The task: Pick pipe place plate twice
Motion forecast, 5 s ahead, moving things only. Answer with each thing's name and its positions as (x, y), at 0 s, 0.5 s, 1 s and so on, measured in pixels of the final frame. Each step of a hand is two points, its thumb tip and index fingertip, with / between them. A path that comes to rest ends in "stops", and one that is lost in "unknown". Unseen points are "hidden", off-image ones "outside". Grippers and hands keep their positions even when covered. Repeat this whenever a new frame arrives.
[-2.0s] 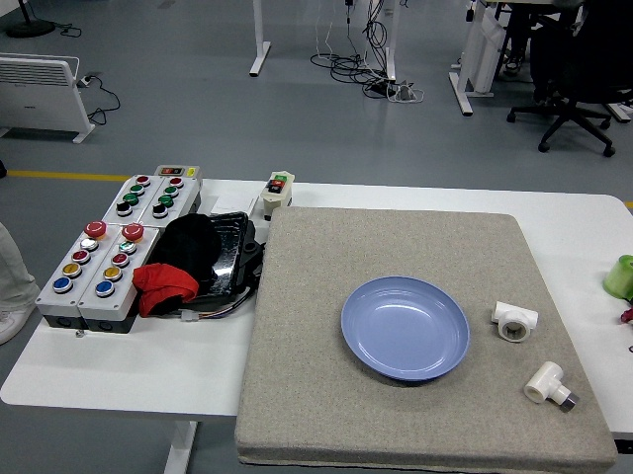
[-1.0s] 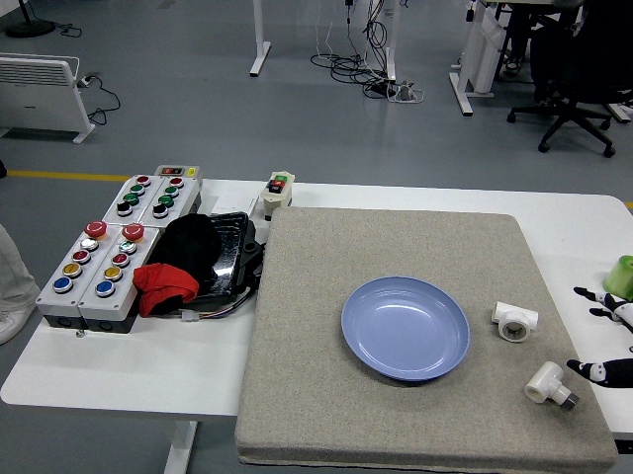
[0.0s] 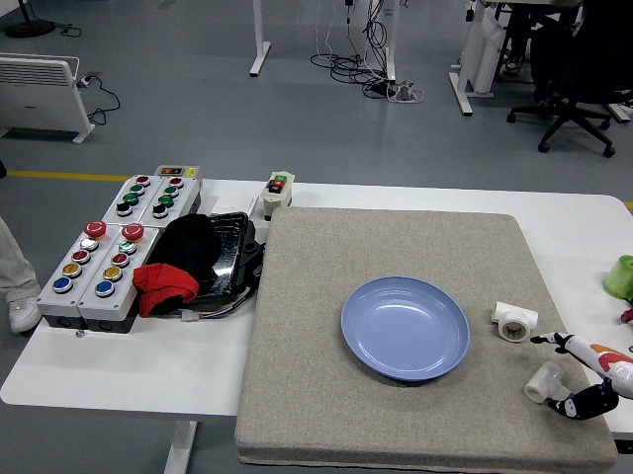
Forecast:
white tee pipe fitting with protruding metal thread: (550, 386) (550, 386) (551, 387) (549, 374) (482, 312) (432, 312) (432, 325) stops
five-fingered robot hand: (547, 402)/(531, 340) (548, 405)/(526, 354) (547, 401)/(529, 366) (546, 386)/(530, 358) (482, 324)/(463, 298) (432, 322)/(412, 301) (434, 334)/(410, 310) (445, 325)/(418, 278) (512, 332)/(488, 279) (515, 340)/(494, 288) (506, 344)/(485, 296)

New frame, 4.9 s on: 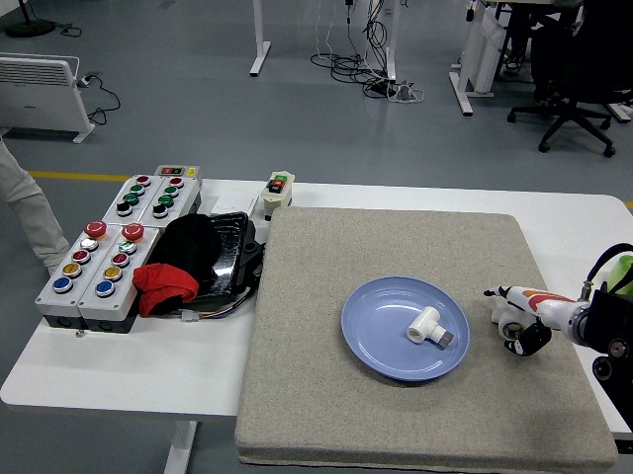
white tee pipe fitting with threaded socket: (514, 321) (515, 322) (519, 316) (472, 283) (401, 286) (387, 309) (381, 320) stops
five-fingered robot hand: (505, 344)/(485, 293) (508, 345)/(488, 306) (512, 339)/(492, 300) (465, 306)/(444, 266) (396, 310)/(372, 271) (382, 332)/(356, 296) (382, 339)/(354, 291) (419, 288)/(404, 230) (549, 202)/(571, 159) (595, 221)/(610, 183) (622, 236)/(631, 209)

